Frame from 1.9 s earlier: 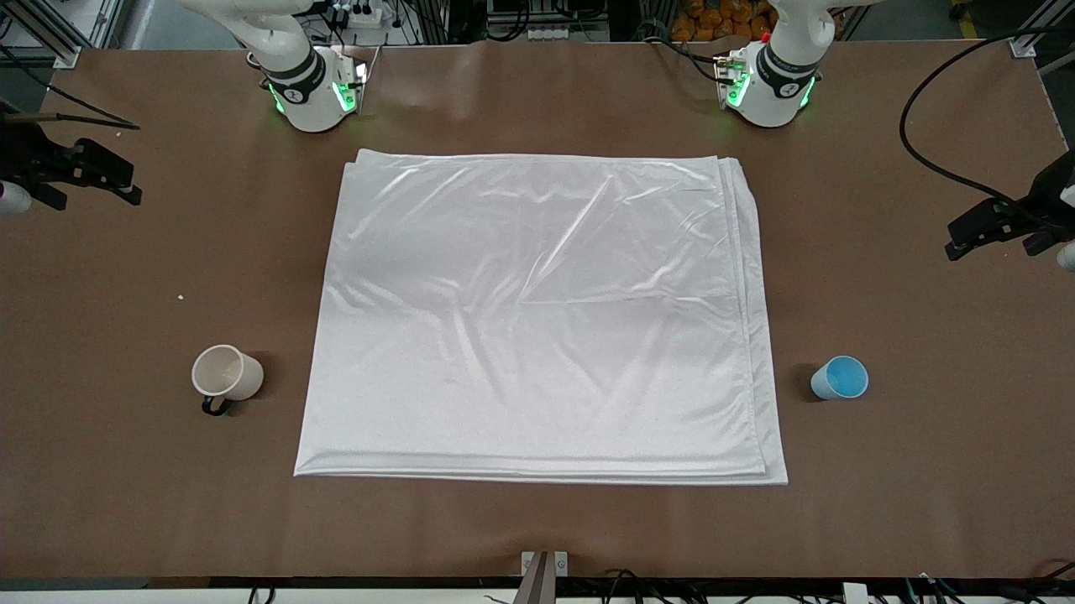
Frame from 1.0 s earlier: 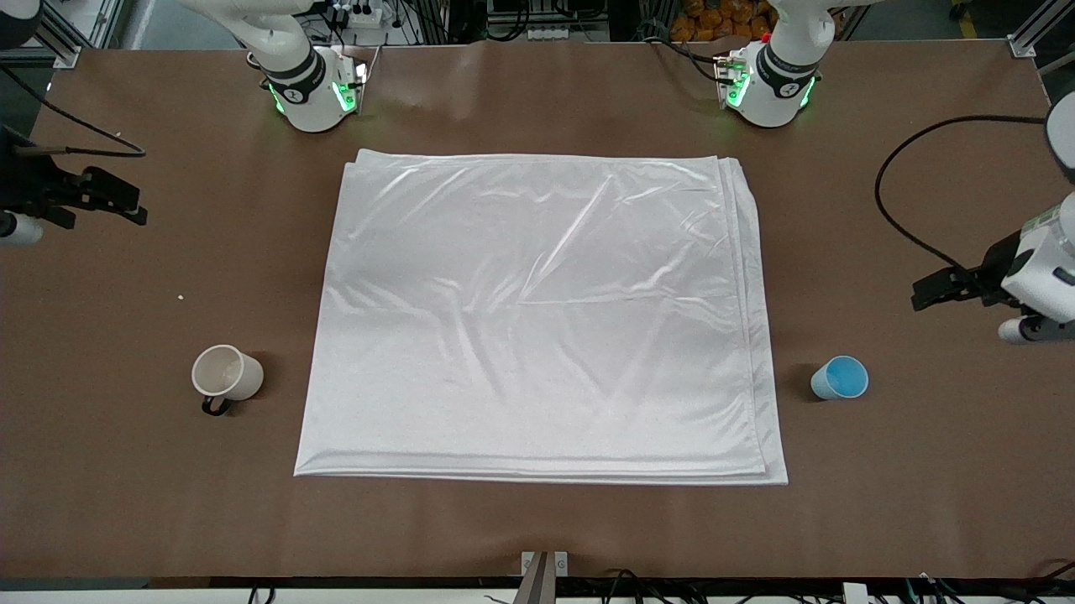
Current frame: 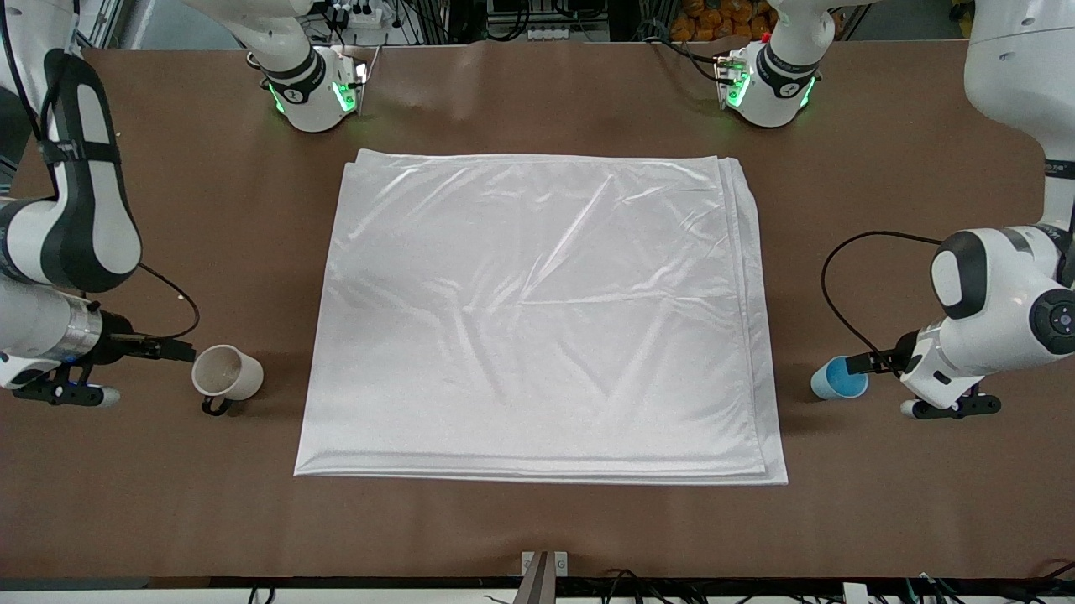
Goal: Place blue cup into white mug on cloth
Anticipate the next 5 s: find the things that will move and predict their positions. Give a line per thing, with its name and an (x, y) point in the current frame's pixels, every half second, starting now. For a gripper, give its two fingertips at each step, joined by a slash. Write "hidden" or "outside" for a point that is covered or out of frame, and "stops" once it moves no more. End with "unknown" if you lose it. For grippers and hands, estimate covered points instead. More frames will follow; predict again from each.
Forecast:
white mug: (227, 376) (227, 376) (227, 376) (227, 375) (224, 370) (236, 362) (289, 350) (390, 336) (476, 322) (503, 322) (519, 322)
blue cup: (840, 377) (840, 377) (840, 377) (839, 380) (836, 379) (814, 368) (748, 348) (681, 328) (648, 316) (627, 308) (601, 303)
robot's left gripper: (851, 370)/(900, 365) (838, 378)/(884, 373) (839, 379)/(876, 375) (850, 382)/(855, 381) (851, 388)/(853, 388) (837, 373)/(840, 374) (760, 354)/(763, 354) (696, 331)/(698, 331) (663, 318)/(665, 317) (658, 318)/(661, 317) (628, 302)/(631, 301)
robot's right gripper: (141, 350)/(190, 355) (173, 367)/(216, 379) (185, 381)/(225, 394) (191, 386)/(231, 399) (203, 391)/(217, 394) (213, 390)/(222, 392) (265, 375)/(273, 379) (370, 352)/(377, 359) (452, 338)/(457, 346) (485, 334)/(489, 341) (484, 328)/(498, 350)

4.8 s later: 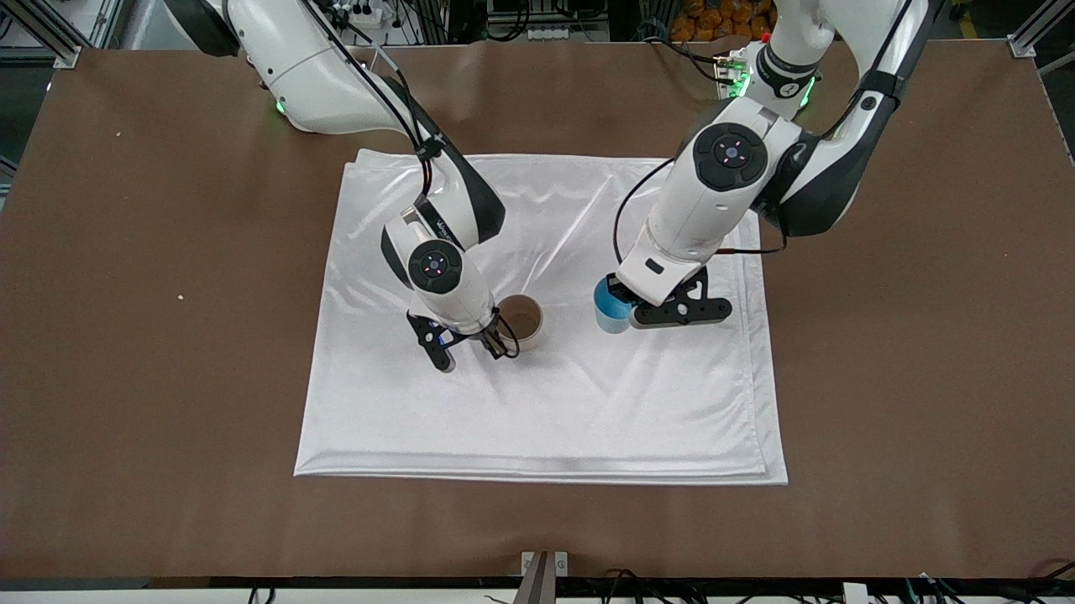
blue cup: (615, 304) (579, 303) (544, 302) (516, 303) (517, 310) (518, 316) stops
robot's left gripper: (634, 305)/(637, 305) (605, 292)/(608, 292) (561, 290)/(563, 289) (533, 298)/(535, 298) (532, 306)/(535, 305) (522, 311)/(547, 306) (539, 311)/(589, 297) (633, 265)/(691, 244) (772, 252)/(838, 240) (874, 253)/(943, 247) (912, 253)/(982, 249)
robot's right gripper: (488, 333)/(495, 343) (465, 327)/(488, 364) (342, 341)/(380, 368) (235, 361)/(278, 373) (245, 362)/(287, 372) (241, 326)/(286, 334) (190, 270)/(242, 278) (131, 239)/(190, 247) (100, 235)/(165, 241) (85, 233)/(154, 236) (85, 236)/(155, 239)

